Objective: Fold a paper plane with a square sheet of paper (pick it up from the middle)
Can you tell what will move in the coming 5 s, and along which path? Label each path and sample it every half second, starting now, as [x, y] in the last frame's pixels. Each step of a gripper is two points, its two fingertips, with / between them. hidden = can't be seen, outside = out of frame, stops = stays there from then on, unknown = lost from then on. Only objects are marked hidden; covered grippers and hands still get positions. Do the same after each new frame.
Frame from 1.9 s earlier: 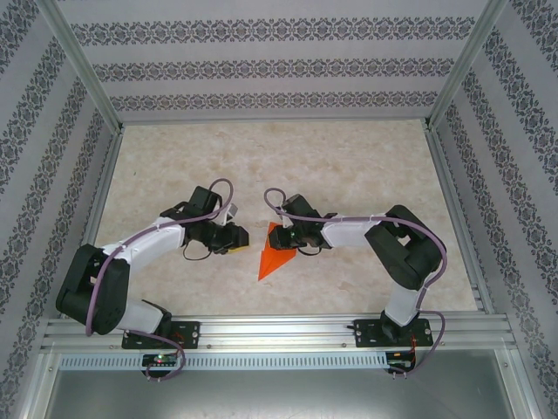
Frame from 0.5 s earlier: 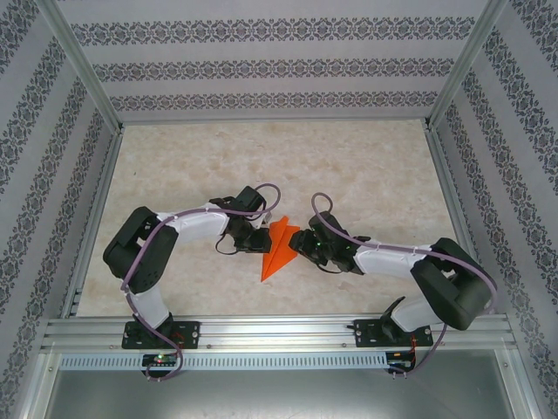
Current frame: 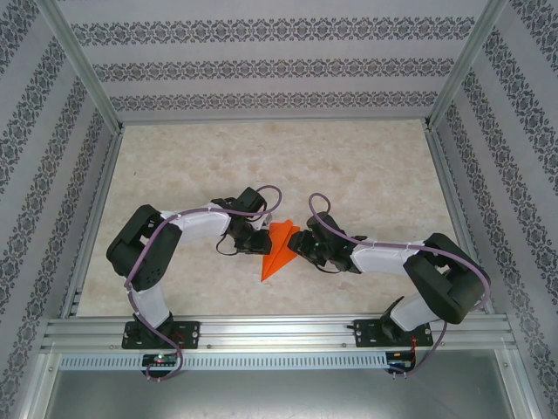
orange folded paper: [279, 246] [280, 246] [280, 245] [279, 244] [279, 243] [279, 243] [280, 243] [303, 242] [311, 240] [310, 238] [295, 241]
robot's left gripper: [264, 254]/[268, 254] [265, 254]/[269, 254] [265, 254]/[269, 254] [265, 254]/[269, 254] [265, 254]/[268, 254] [265, 254]/[268, 254] [261, 248]/[267, 248] [239, 227]/[249, 227] [217, 223]/[238, 219] [204, 228]/[234, 221] [185, 228]/[216, 218]
robot's right gripper: [290, 245]/[299, 251] [289, 245]/[298, 251] [283, 240]/[292, 246] [279, 237]/[289, 245] [277, 237]/[285, 244] [276, 239]/[279, 242] [277, 237]/[278, 237] [298, 219]/[300, 220] [321, 222]/[323, 221] [315, 228]/[318, 227] [279, 238]/[283, 237]

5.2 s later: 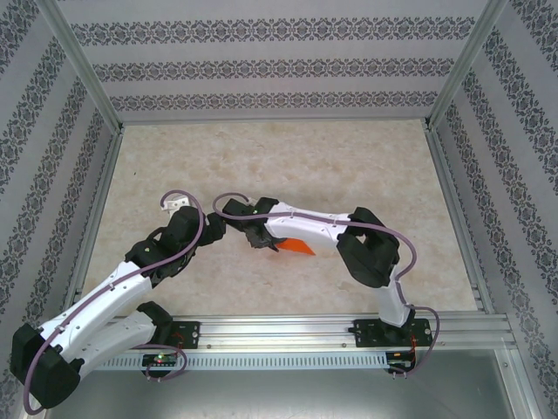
orange folded paper: [287, 241] [287, 235] [286, 235] [277, 245] [273, 250] [273, 249] [269, 249] stops
robot's left gripper: [185, 229]/[216, 219] [213, 233]/[242, 228] [233, 245]/[257, 241] [231, 244]/[256, 240] [229, 242]/[254, 237] [230, 242]/[256, 237] [238, 252]/[262, 246] [239, 253]/[261, 245] [235, 248]/[256, 239] [239, 253]/[260, 244] [246, 255]/[266, 245]
robot's right gripper: [264, 238]/[276, 235] [280, 222]/[300, 224] [278, 229]/[295, 232] [271, 241]/[292, 240] [271, 246]/[289, 245] [283, 243]/[289, 245] [279, 245]/[284, 250] [288, 232]/[293, 235] [265, 252]/[266, 252] [271, 258]/[273, 259] [271, 256]/[274, 257]

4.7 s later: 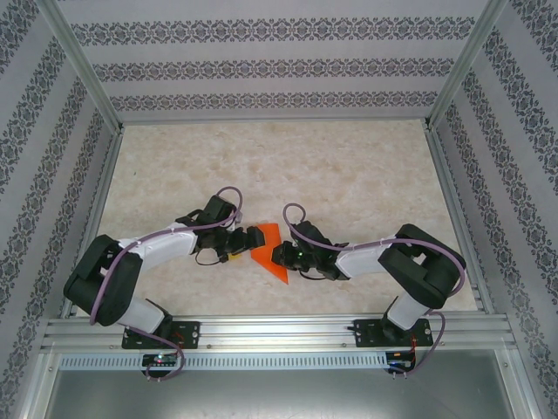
orange folded paper: [269, 251] [267, 248] [269, 248] [269, 249] [271, 246] [272, 243] [274, 240] [274, 240] [274, 240] [272, 240] [265, 242]
robot's left gripper: [241, 255]/[262, 245] [247, 256]/[266, 246] [248, 256]/[268, 246] [249, 256]/[267, 246] [259, 248]/[271, 241] [265, 243]/[269, 241] [265, 238]/[265, 237] [264, 238]/[265, 238] [265, 237]/[265, 237] [261, 238]/[265, 235] [243, 230]/[260, 222]
robot's right gripper: [272, 258]/[274, 258] [269, 253]/[272, 255] [273, 251]/[276, 252] [276, 254]/[278, 256] [276, 254]/[278, 255] [276, 254]/[278, 255] [281, 245]/[289, 246] [262, 262]/[274, 254] [268, 260]/[274, 255] [271, 256]/[271, 256] [265, 260]/[266, 260]

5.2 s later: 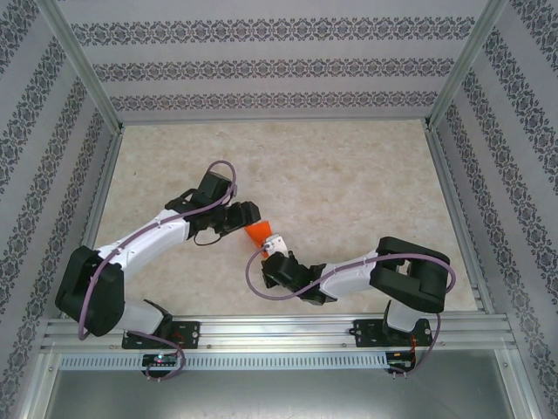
robot's left gripper: [240, 226]/[257, 218] [248, 232]/[264, 224] [252, 241]/[271, 231] [252, 243]/[267, 234] [257, 241]/[260, 239] [258, 240]/[258, 240] [258, 239]/[259, 239] [258, 239]/[259, 238] [248, 237]/[261, 231] [234, 225]/[252, 216] [243, 234]/[259, 225]

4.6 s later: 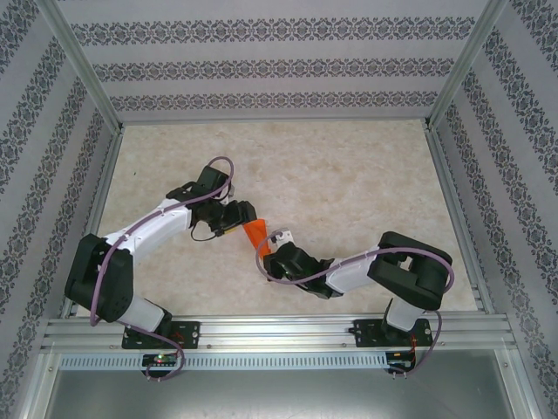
robot's left gripper: [235, 228]/[253, 220] [245, 236]/[260, 228] [254, 238]/[268, 230] [264, 236]/[276, 227] [263, 237]/[276, 229] stops

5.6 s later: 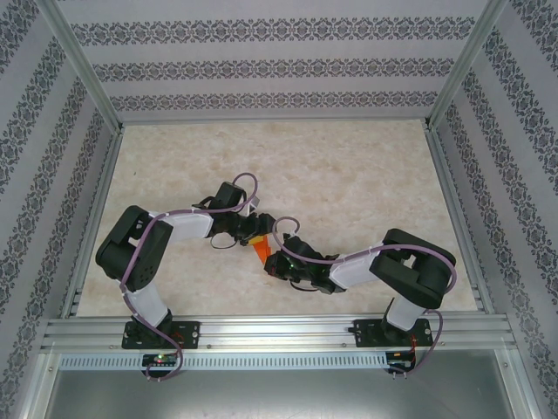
robot's right gripper: [265, 266]/[266, 266] [266, 265]/[266, 266] [265, 265]/[265, 265] [266, 264]/[266, 264] [272, 258]/[275, 260] [260, 255]/[260, 256] [268, 261]/[268, 261] [270, 262]/[270, 262] [269, 259]/[269, 260] [271, 267]/[272, 267] [271, 268]/[271, 268]

